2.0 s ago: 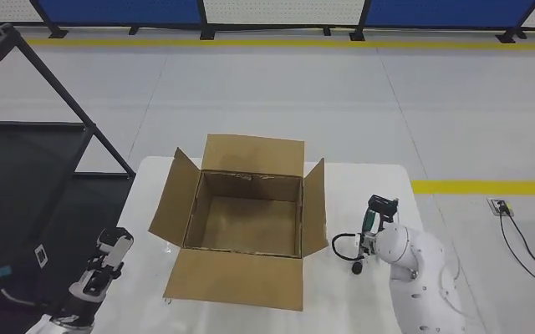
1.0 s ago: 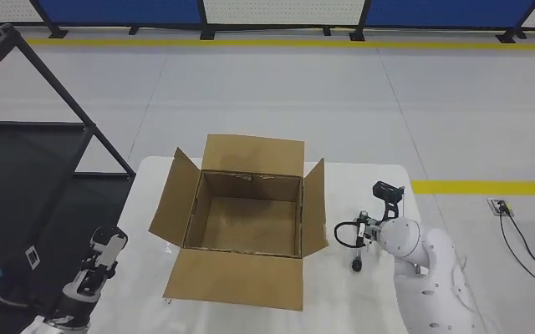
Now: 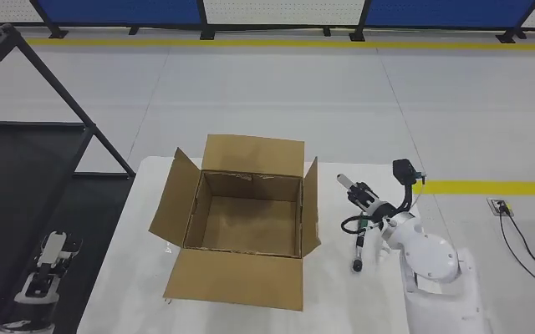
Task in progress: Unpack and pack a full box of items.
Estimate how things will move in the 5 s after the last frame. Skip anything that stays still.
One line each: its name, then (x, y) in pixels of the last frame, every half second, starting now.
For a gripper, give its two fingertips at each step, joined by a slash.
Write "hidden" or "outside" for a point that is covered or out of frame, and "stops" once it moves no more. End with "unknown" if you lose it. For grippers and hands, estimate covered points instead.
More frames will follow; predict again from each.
green-handled ratchet wrench: (363, 240) (363, 240) (363, 240) (363, 240) (363, 240) (362, 240) (362, 240) (361, 240) (361, 240) (366, 212) (334, 144)
robot's left gripper: (65, 234)/(57, 235) (74, 232)/(69, 234) (68, 236)/(62, 238) (70, 236)/(65, 237) (83, 230)/(80, 232) (97, 233)/(97, 236) (98, 232)/(98, 236) (95, 233)/(94, 236) (92, 233)/(91, 236) (88, 233)/(85, 236) (77, 241)/(69, 243)
robot's right gripper: (336, 175)/(355, 190) (312, 202)/(312, 202) (298, 197)/(298, 198) (314, 190)/(318, 192) (336, 195)/(372, 213) (336, 211)/(380, 225) (345, 235)/(377, 241) (350, 238)/(372, 243) (354, 240)/(365, 243) (363, 213)/(365, 213) (326, 147)/(329, 148)

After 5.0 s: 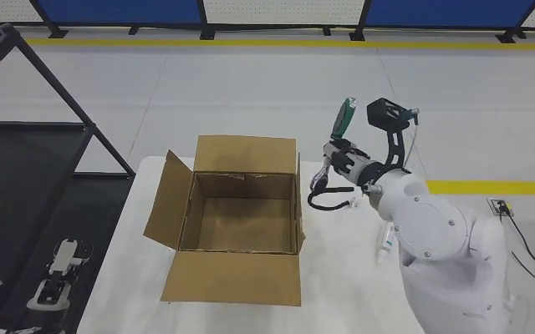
green-handled ratchet wrench: (334, 144) (239, 165) (242, 204) (246, 211) (251, 225) hidden hidden hidden hidden hidden (255, 235)
robot's left gripper: (77, 241)/(69, 243) (55, 251)/(40, 253) (49, 256)/(31, 258) (61, 250)/(47, 250) (58, 250)/(43, 250) (55, 251)/(39, 252) (51, 254)/(34, 256) (55, 253)/(39, 254) (68, 246)/(56, 248) (69, 246)/(58, 248) (75, 248)/(66, 248)
robot's right gripper: (326, 147)/(329, 148) (225, 169)/(228, 168) (240, 206)/(242, 205) (245, 211)/(247, 210) (251, 229)/(252, 227) (254, 233)/(255, 231) (254, 240)/(259, 231) (243, 227)/(250, 217) (222, 206)/(230, 196) (207, 197)/(215, 189) (252, 181)/(280, 170)

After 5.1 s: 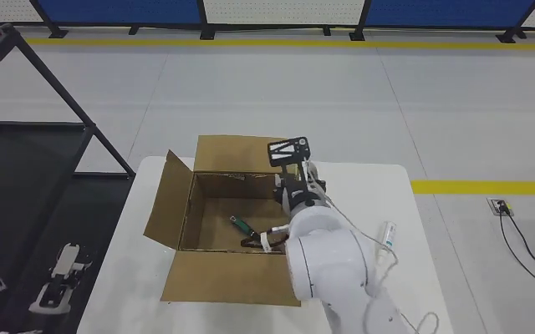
small white bottle: (386, 241) hidden (388, 241) (380, 228) (369, 212) (289, 170) hidden hidden hidden hidden hidden
robot's left gripper: (80, 246)/(71, 247) (97, 236)/(93, 236) (109, 231)/(110, 231) (104, 230)/(105, 230) (100, 230)/(101, 230) (86, 239)/(81, 239) (74, 246)/(65, 247) (72, 248)/(62, 248) (76, 245)/(68, 246) stops
robot's right gripper: (271, 179)/(312, 170) (370, 211)/(435, 231) (373, 232)/(422, 251) (370, 233)/(403, 242) (363, 206)/(372, 208) (280, 173)/(292, 167) (213, 194)/(221, 185) (235, 215)/(241, 208) (242, 219)/(252, 209) (240, 216)/(254, 203) (238, 215)/(254, 199)

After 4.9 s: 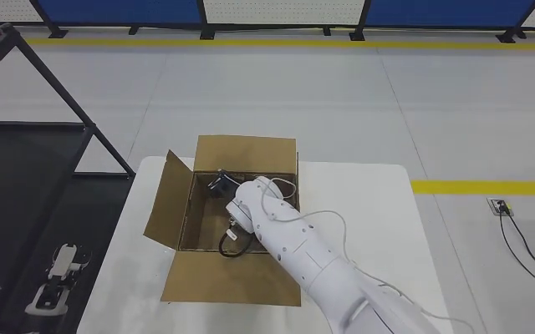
robot's left gripper: (76, 246)/(68, 247) (78, 246)/(72, 249) (94, 248)/(95, 257) (99, 231)/(104, 239) (134, 217)/(160, 221) (170, 224)/(202, 234) (190, 228)/(224, 238) (198, 231)/(234, 240) (199, 229)/(234, 237) (188, 222)/(221, 233) (148, 223)/(174, 235)
robot's right gripper: (239, 216)/(255, 200) (222, 201)/(242, 185) (216, 217)/(268, 184) (225, 202)/(279, 179) (280, 191)/(318, 186) (261, 197)/(291, 189) (235, 201)/(267, 194) (235, 209)/(266, 199) (234, 210)/(266, 200) (243, 196)/(274, 187) (256, 189)/(285, 183)

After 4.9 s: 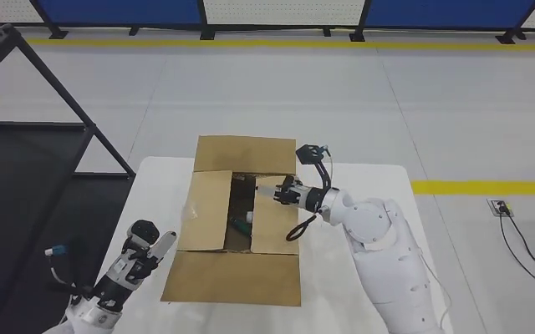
robot's left gripper: (147, 223)/(174, 235) (152, 223)/(172, 231) (144, 248)/(152, 254) (160, 280)/(166, 299) (171, 289)/(171, 318) (172, 265)/(161, 283) (174, 231)/(184, 236) (185, 219)/(210, 223) (190, 216)/(218, 222) (197, 212)/(227, 217) (195, 210)/(224, 213)
robot's right gripper: (256, 189)/(285, 183) (273, 162)/(298, 164) (283, 148)/(302, 158) (283, 145)/(295, 155) (284, 144)/(291, 150) (274, 155)/(283, 154) (262, 158)/(272, 157) (254, 177)/(263, 183) (253, 173)/(259, 187) (256, 168)/(258, 194) (255, 176)/(261, 203)

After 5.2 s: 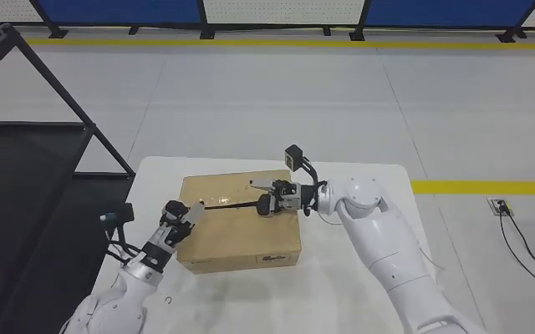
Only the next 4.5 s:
robot's left gripper: (178, 204)/(203, 203) (118, 240)/(155, 231) (120, 249)/(161, 241) (125, 243)/(175, 244) (138, 239)/(186, 247) (140, 234)/(187, 239) (132, 233)/(181, 234) (129, 236)/(179, 238) (144, 231)/(192, 242) (143, 226)/(191, 237)
robot's right gripper: (252, 181)/(259, 206) (250, 190)/(257, 210) (247, 192)/(256, 210) (251, 180)/(254, 202) (257, 170)/(258, 196) (256, 173)/(256, 199) (251, 170)/(253, 197) (249, 171)/(251, 197) stops

